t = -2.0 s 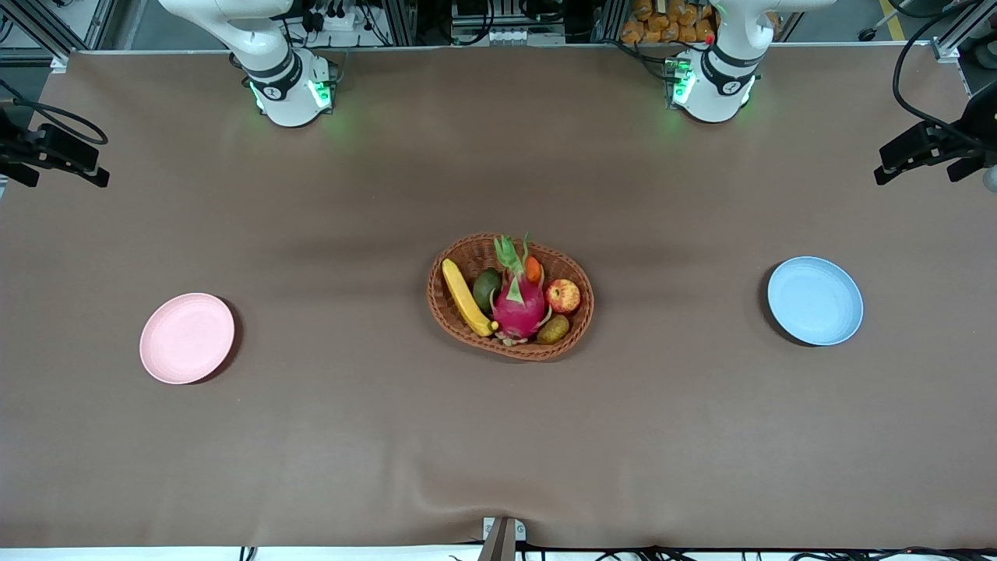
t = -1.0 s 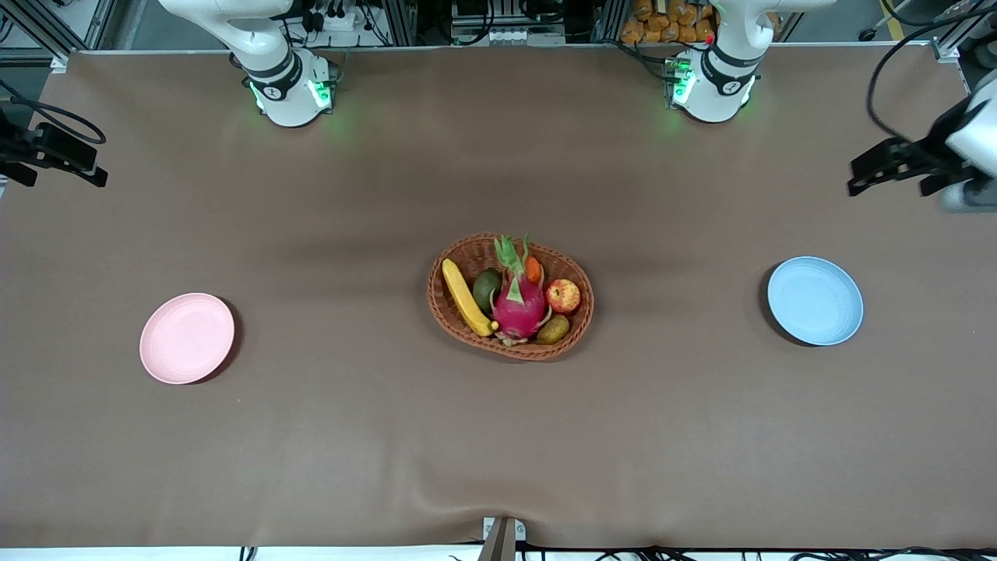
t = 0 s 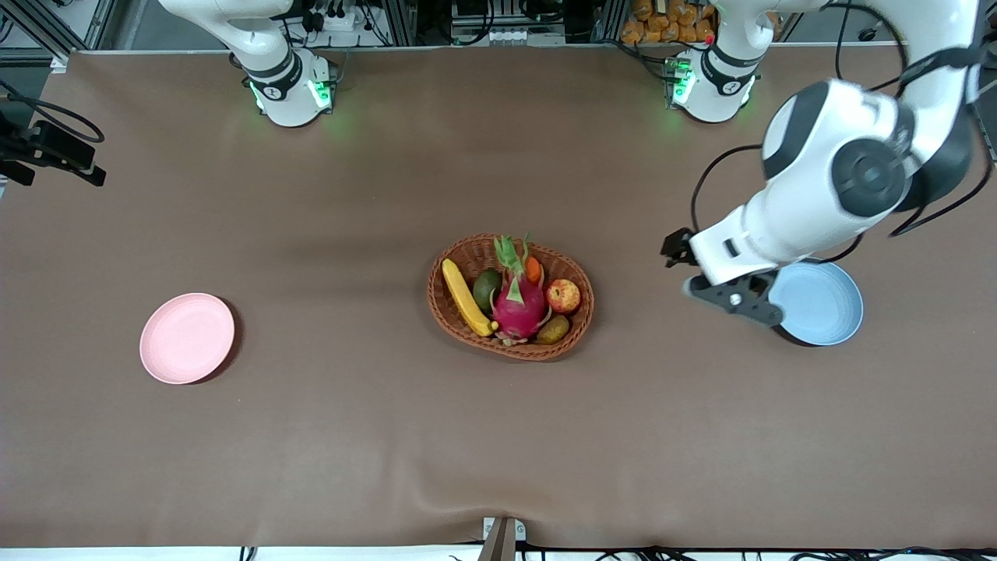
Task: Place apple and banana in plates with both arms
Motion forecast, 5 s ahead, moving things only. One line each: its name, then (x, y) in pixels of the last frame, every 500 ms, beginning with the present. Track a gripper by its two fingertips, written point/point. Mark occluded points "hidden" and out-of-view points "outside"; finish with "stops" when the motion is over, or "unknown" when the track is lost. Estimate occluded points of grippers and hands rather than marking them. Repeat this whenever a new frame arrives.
red apple: (562, 296) (562, 296) (562, 296) (562, 296) (562, 296) (562, 296) (562, 296) (562, 296) (572, 278) (661, 297) (760, 305)
robot's left gripper: (669, 264)/(720, 284) (606, 276)/(646, 305) (572, 268)/(605, 301) (559, 270)/(589, 302) (554, 277)/(583, 310) (549, 277)/(577, 308) (551, 280)/(575, 307) (552, 284)/(573, 306) (562, 265)/(586, 287) (652, 283)/(685, 301) (769, 298)/(802, 314)
robot's right gripper: (35, 180)/(101, 180) (35, 180)/(101, 181) (47, 208)/(111, 209) (76, 219)/(140, 217) (157, 246)/(217, 239) (187, 265)/(247, 253) (280, 277)/(334, 258) (364, 296)/(408, 268) (376, 302)/(415, 272) (398, 290)/(434, 260) (424, 309)/(455, 280)

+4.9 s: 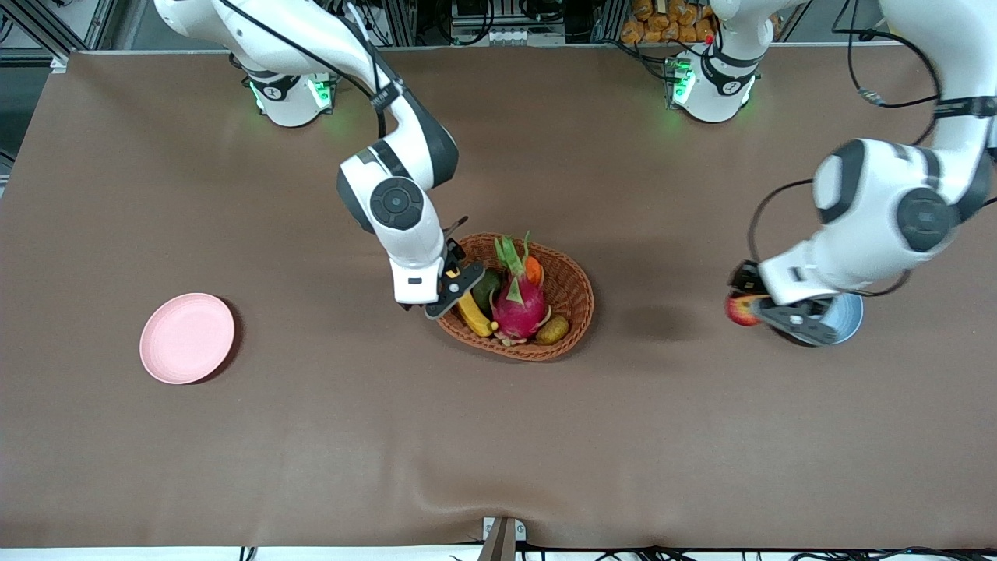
red apple: (743, 309) (800, 297) (832, 290) stops
yellow banana: (466, 299) (466, 299) (466, 299) (466, 299) (468, 300) (467, 300) (425, 308) (331, 328) (267, 335) (220, 334) (173, 333)
robot's left gripper: (734, 295)/(767, 311) (831, 284)/(862, 298) (828, 278)/(856, 291) (819, 281)/(846, 295) (815, 287)/(841, 302) (816, 283)/(850, 303) (832, 286)/(867, 308) (850, 291)/(888, 312) (842, 293)/(884, 313) (808, 274)/(858, 286) (832, 248)/(890, 254)
robot's right gripper: (418, 302)/(450, 272) (427, 310)/(459, 283) (438, 297)/(466, 274) (442, 291)/(469, 270) (443, 290)/(466, 272) (444, 289)/(457, 278) (421, 281)/(436, 271) (337, 293)/(357, 285) (176, 304)/(197, 301) (155, 287)/(173, 287) (159, 306)/(176, 306)

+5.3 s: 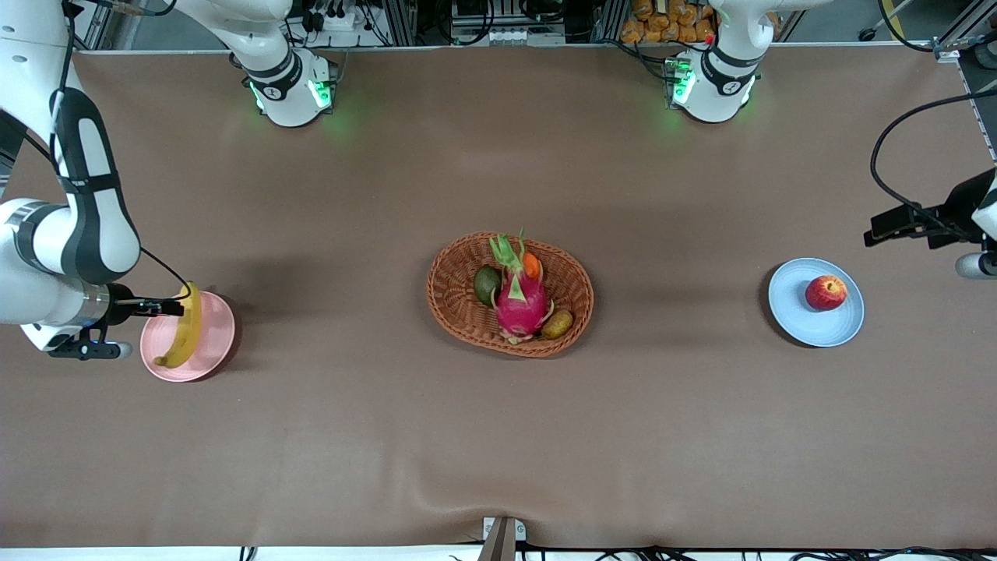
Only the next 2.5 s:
robot's left gripper: (868, 240)/(927, 241) (874, 166)/(937, 163) (875, 171)/(940, 167) (863, 176)/(928, 174) stops
robot's right gripper: (145, 310)/(177, 310) (86, 300)/(136, 300) (64, 241)/(119, 245) (42, 197)/(103, 201) (36, 191)/(99, 194) (39, 177)/(100, 181)

